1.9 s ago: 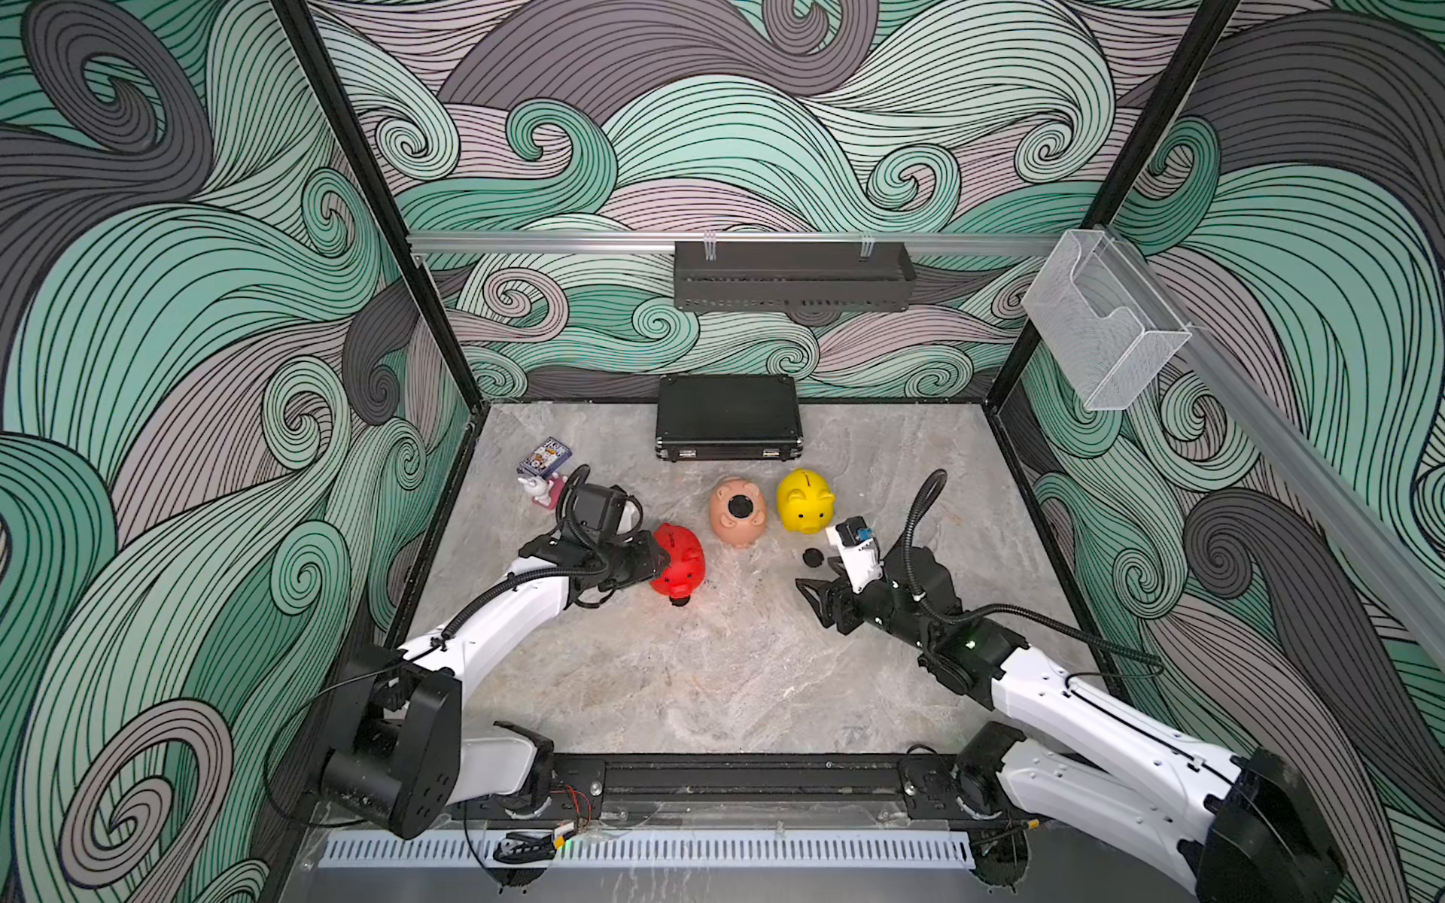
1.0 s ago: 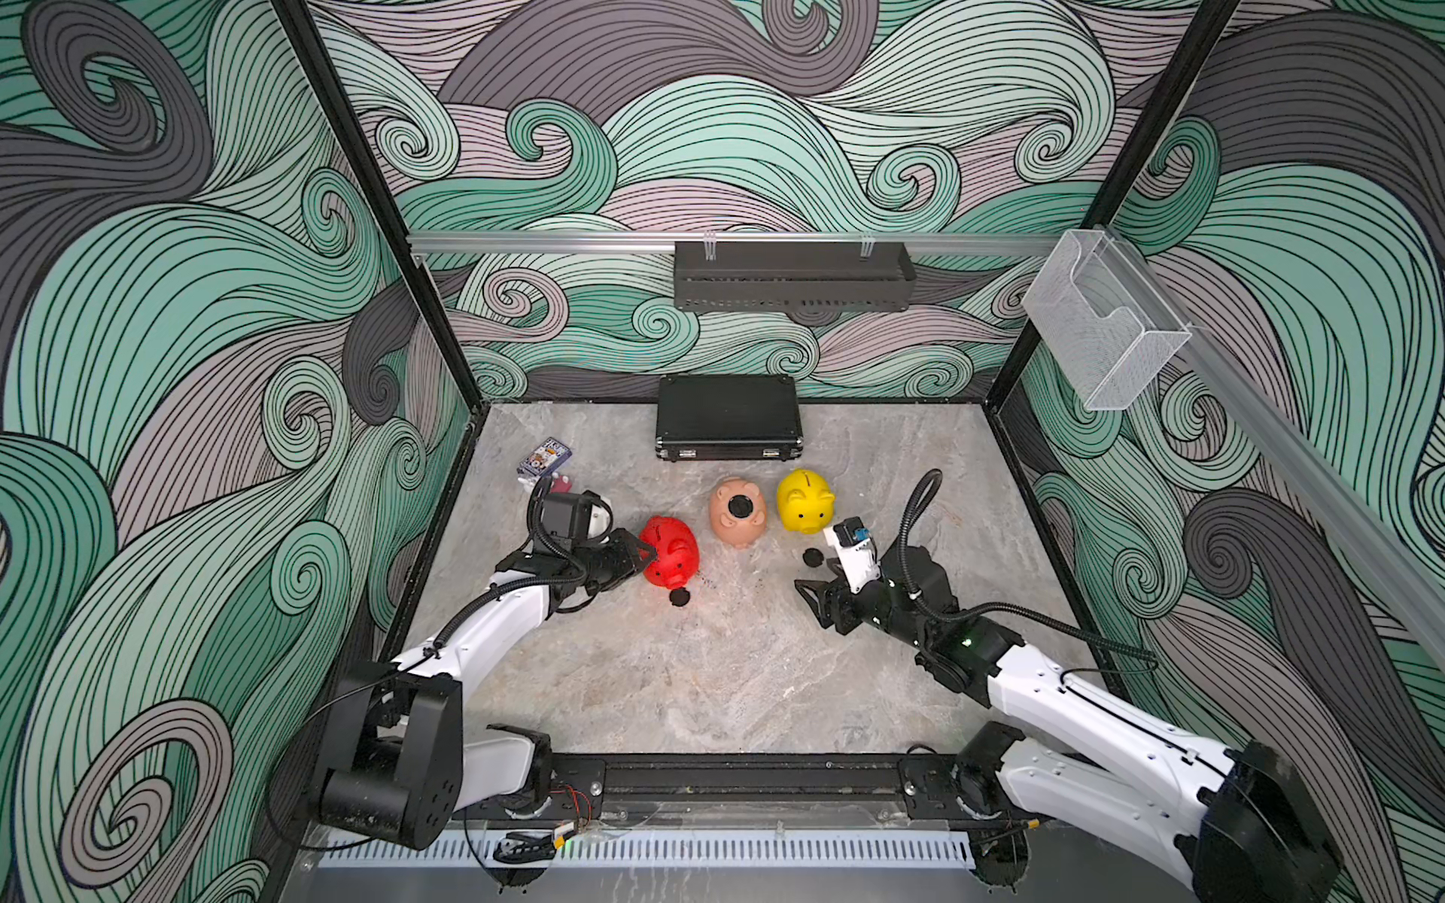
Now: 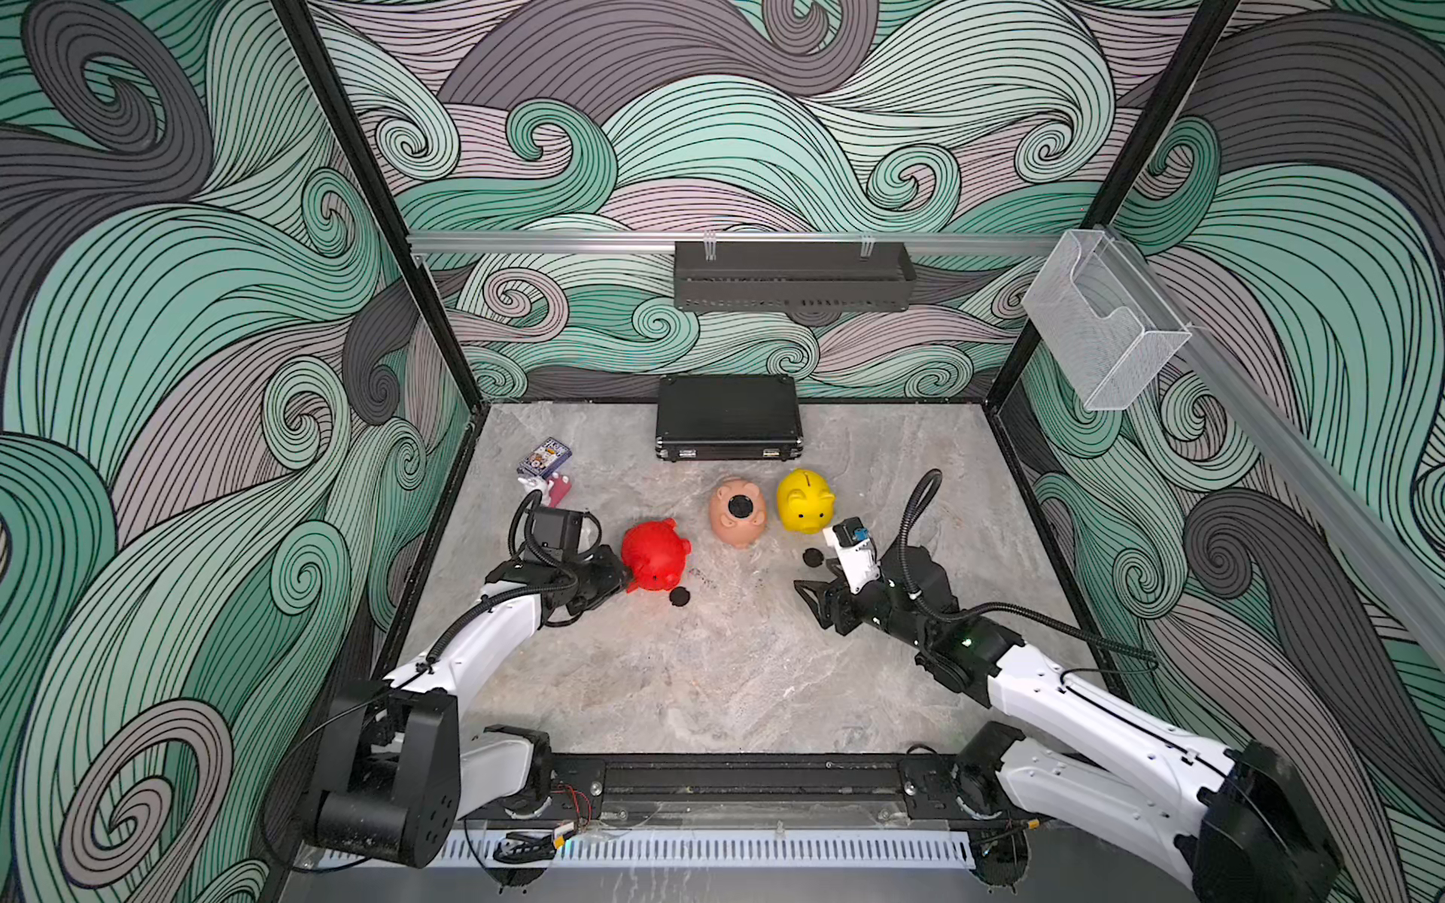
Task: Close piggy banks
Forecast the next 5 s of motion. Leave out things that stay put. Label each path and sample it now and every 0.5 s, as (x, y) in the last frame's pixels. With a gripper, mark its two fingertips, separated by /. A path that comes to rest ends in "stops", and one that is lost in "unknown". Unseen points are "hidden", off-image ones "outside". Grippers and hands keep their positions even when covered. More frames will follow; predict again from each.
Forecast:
robot's right gripper: (795, 584)/(825, 565) (795, 585)/(825, 565) (763, 579)/(789, 558) (686, 552)/(711, 532) (671, 540)/(698, 522) (661, 530)/(688, 515) (637, 517)/(663, 511) stops

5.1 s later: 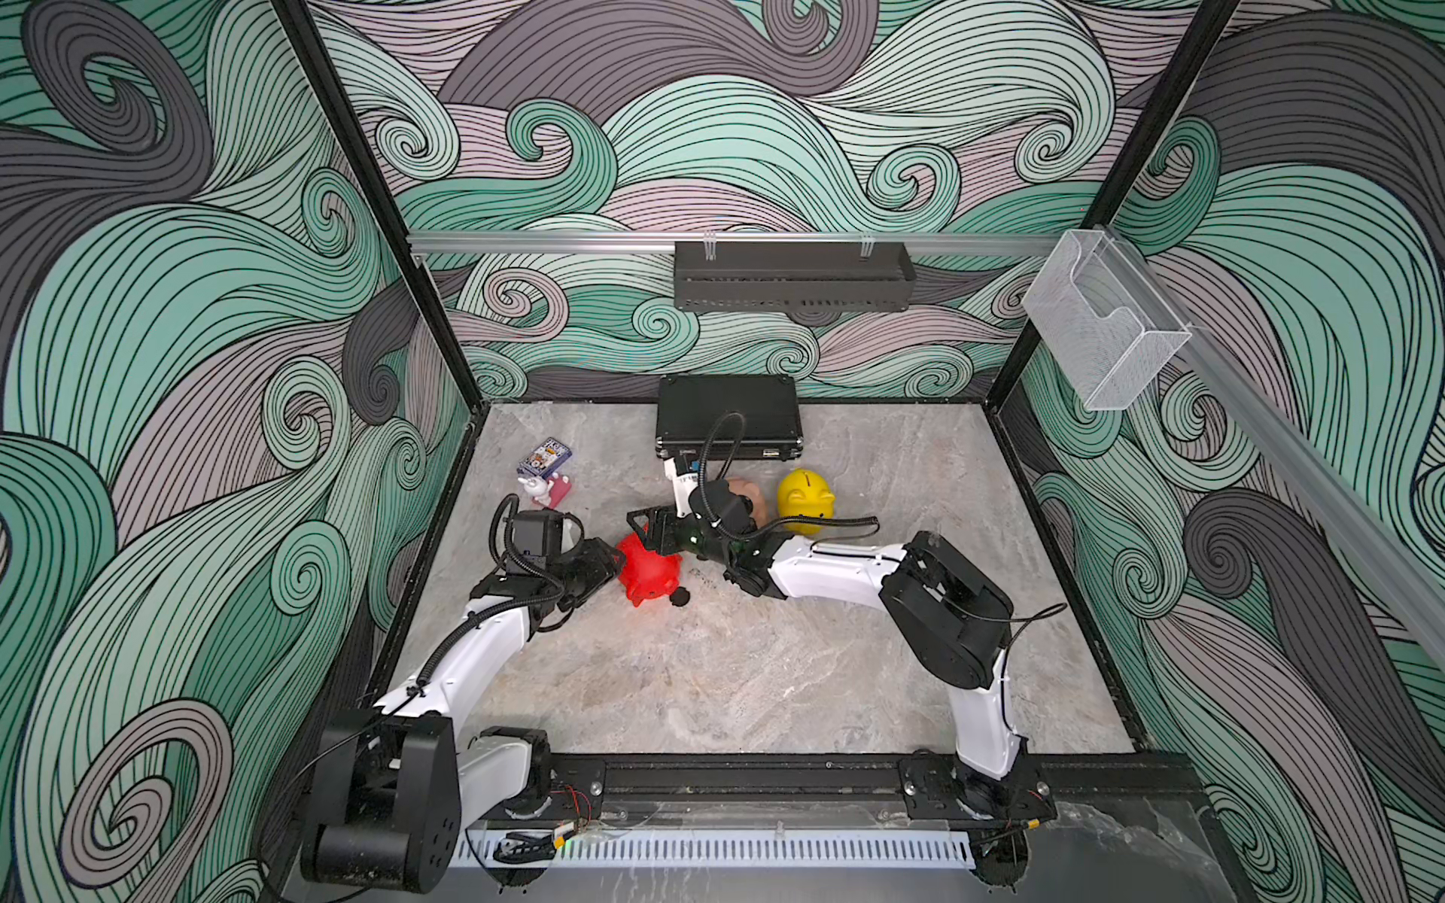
robot's right gripper: (629, 516)/(654, 512) (630, 524)/(655, 521) (630, 524)/(654, 523) (632, 521)/(655, 522) (633, 521)/(655, 524) (630, 517)/(651, 523) (610, 523)/(630, 528) (604, 524)/(625, 529) (597, 528)/(621, 528) (645, 514)/(672, 500) (667, 513)/(691, 500)

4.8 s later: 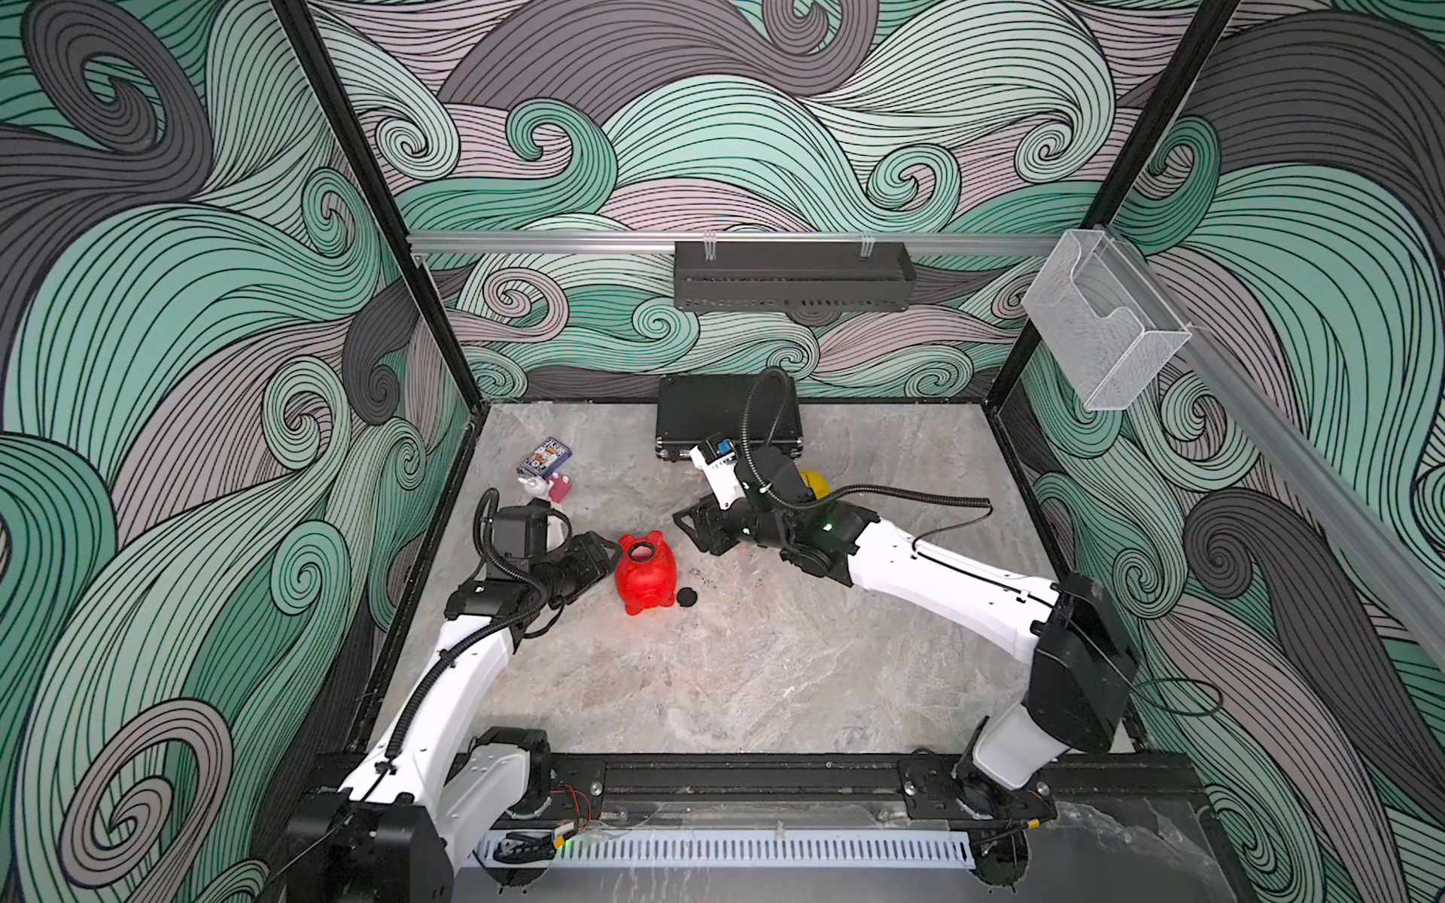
robot's left gripper: (598, 568)/(621, 550) (603, 573)/(626, 556) (613, 573)/(638, 557) (614, 578)/(638, 563) (612, 578)/(635, 563) (606, 577)/(631, 562) (594, 578)/(621, 561) (606, 594)/(637, 576) (611, 598)/(644, 579) stops
robot's right gripper: (675, 518)/(700, 503) (660, 522)/(683, 509) (645, 522)/(666, 510) (637, 525)/(658, 513) (642, 532)/(663, 521) (655, 539)/(675, 528) (660, 546)/(681, 534) (628, 518)/(649, 505) (624, 541)/(645, 528) stops

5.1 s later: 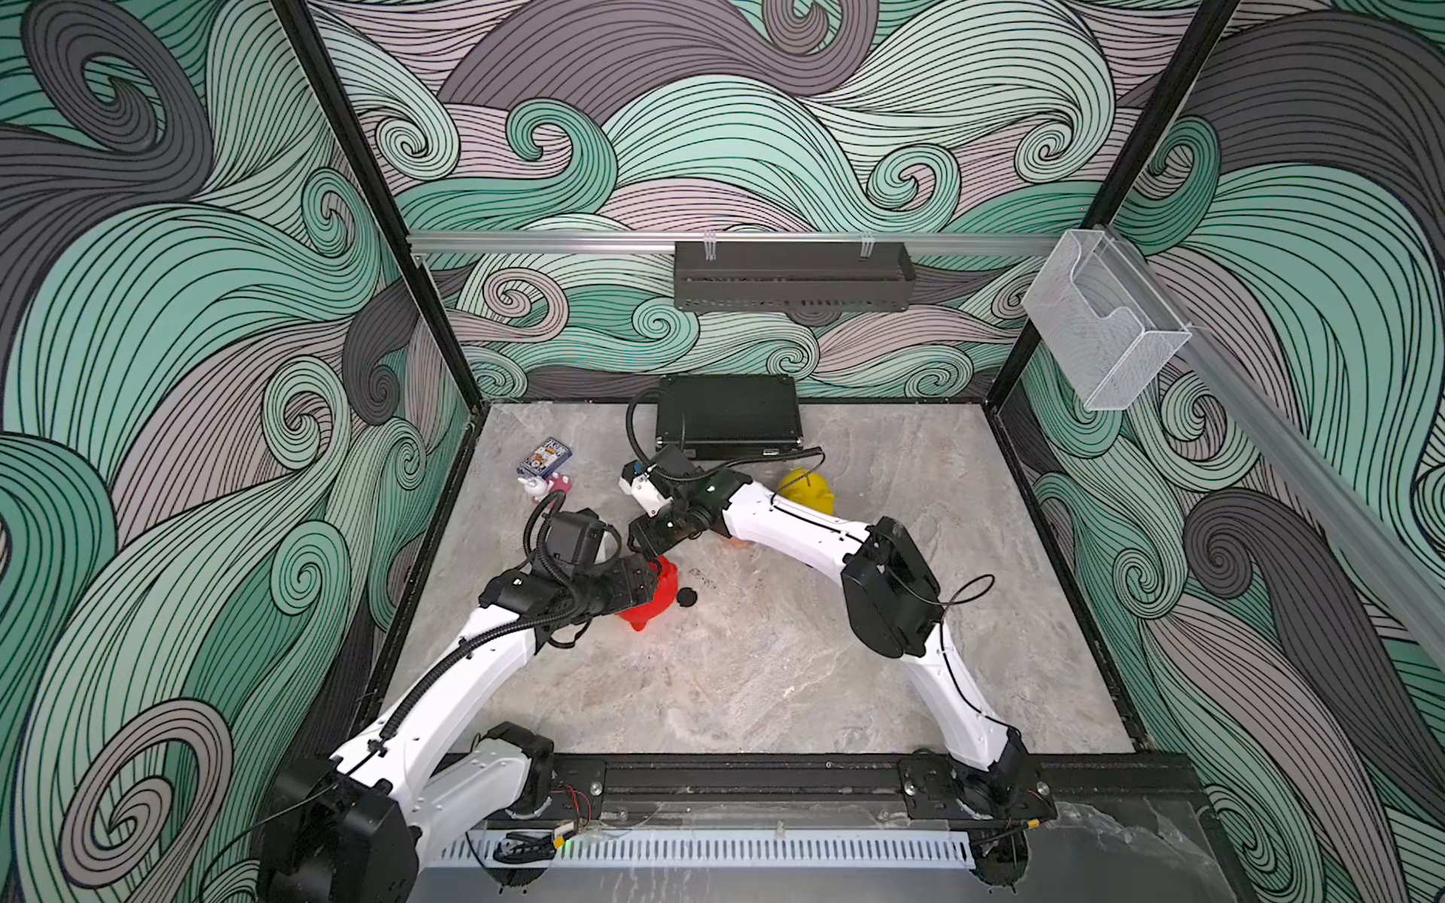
robot's left gripper: (609, 595)/(655, 580) (605, 599)/(653, 587) (596, 595)/(645, 583) (578, 594)/(628, 581) (572, 598)/(621, 580) (579, 609)/(626, 584) (596, 602)/(638, 579) (602, 592)/(645, 570) (601, 590)/(645, 566) (581, 589)/(626, 563) (579, 597)/(623, 570)
robot's right gripper: (630, 546)/(651, 533) (632, 545)/(652, 533) (643, 543)/(664, 531) (659, 559)/(680, 546) (652, 542)/(673, 529) (618, 539)/(640, 526) (616, 553)/(637, 541) (628, 551)/(650, 539) (643, 546)/(666, 535) (671, 547)/(691, 537) (682, 571)/(697, 562)

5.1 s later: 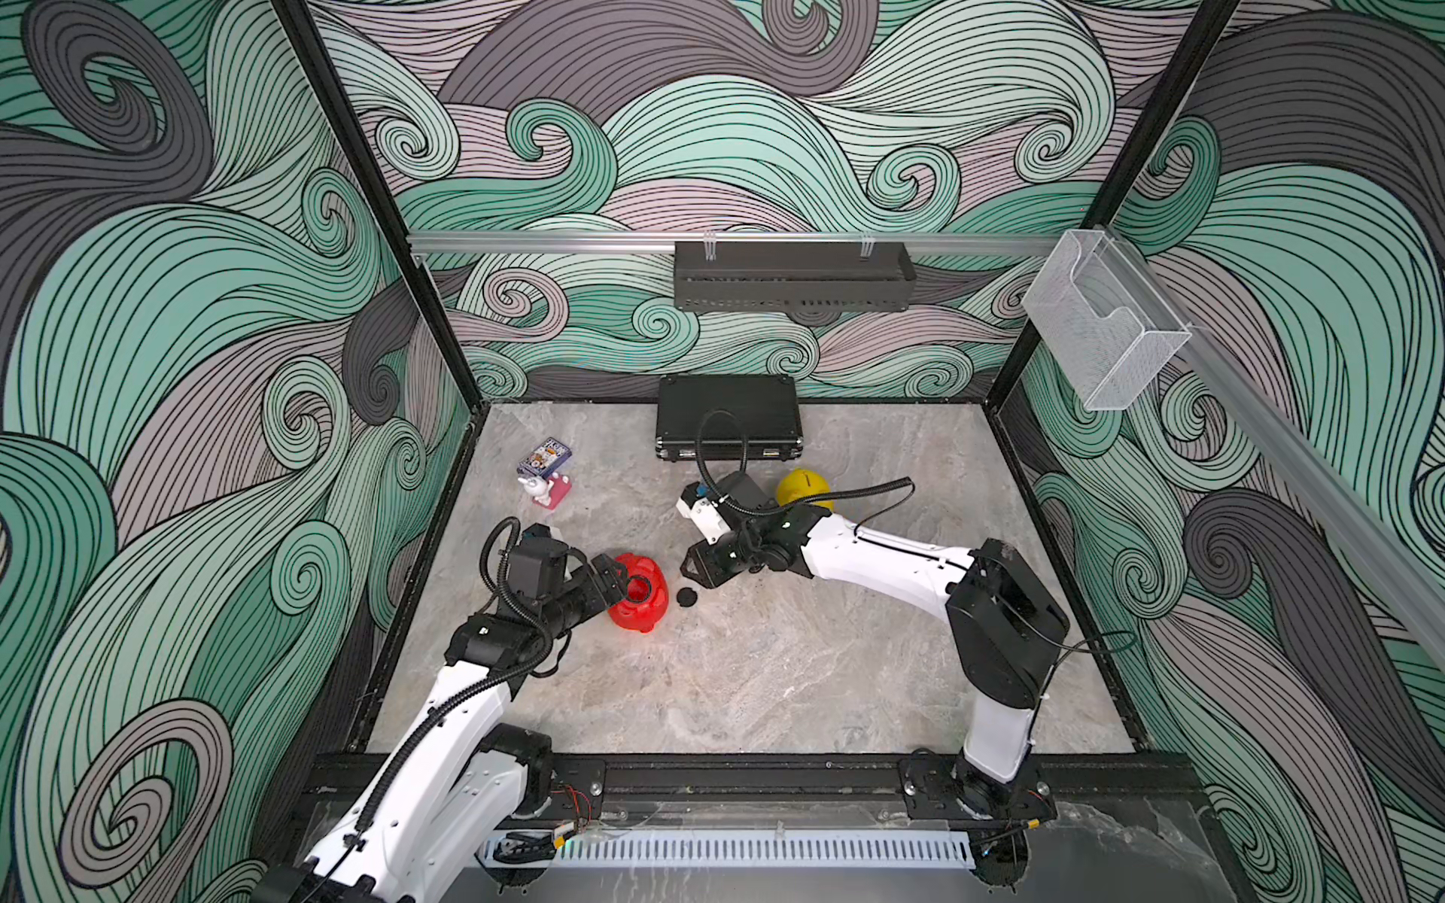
round black plug: (686, 596) (686, 596) (686, 596) (686, 596) (688, 596) (702, 599) (714, 600) (714, 600) (714, 596) (714, 589) (714, 582)
robot's right gripper: (683, 571)/(697, 563) (685, 594)/(694, 590) (678, 591)/(688, 588) (679, 596)/(690, 594) (680, 598)/(692, 596) (706, 599)/(714, 596) (727, 602)/(733, 598) (730, 602)/(732, 601) (731, 603)/(732, 602) (734, 604)/(735, 603) (727, 589)/(727, 588)

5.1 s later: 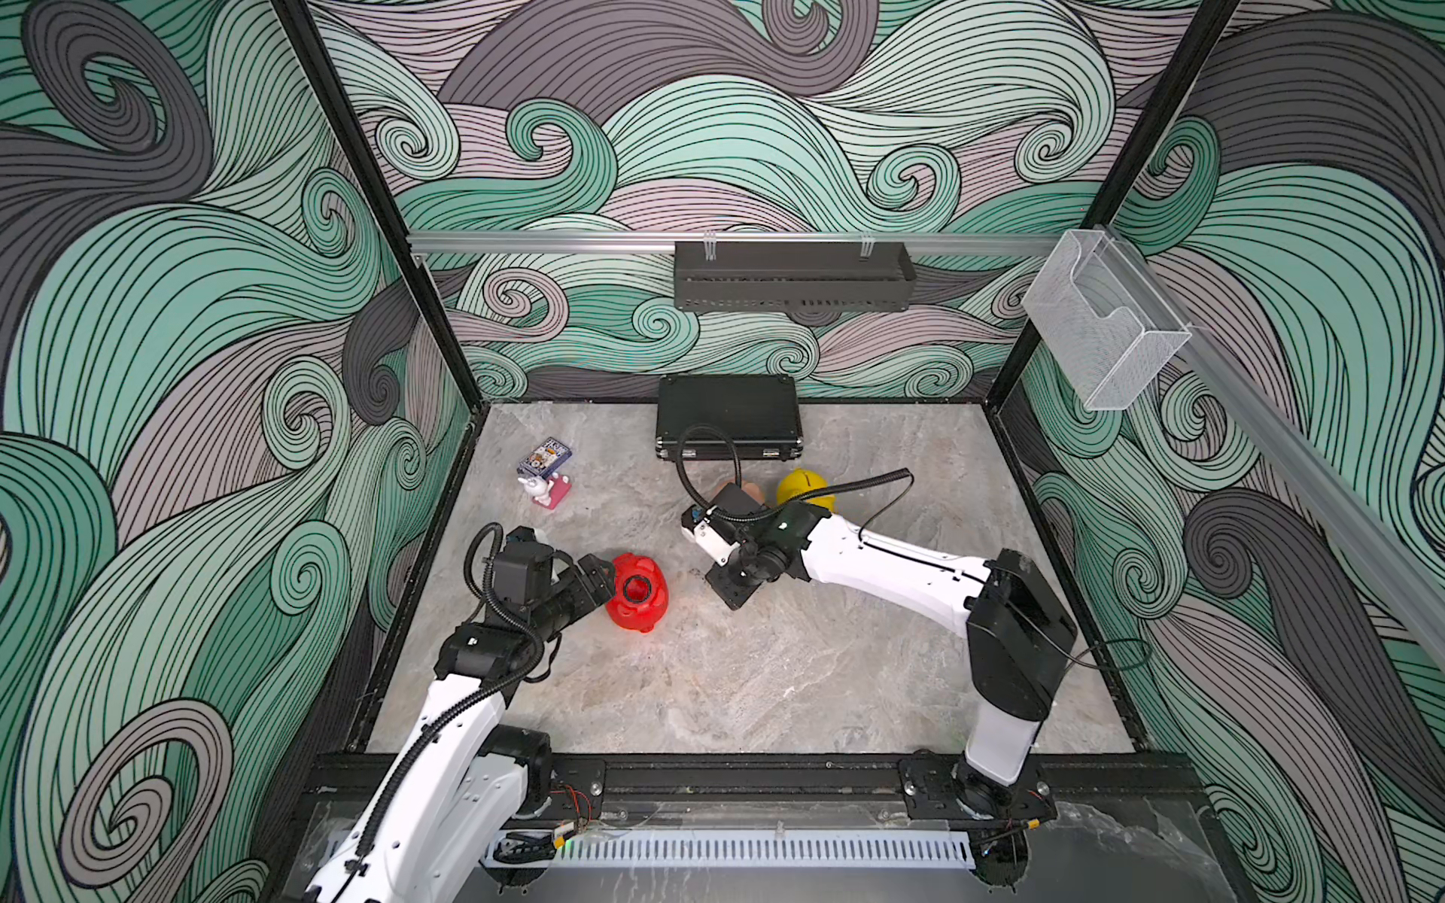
round black plug: (714, 580) (691, 571) (655, 564) (643, 578) (634, 590) stops
robot's right gripper: (721, 583)/(721, 582) (690, 571)/(691, 570) (655, 564)/(655, 563) (648, 575)/(649, 574) (642, 577)/(643, 577) stops

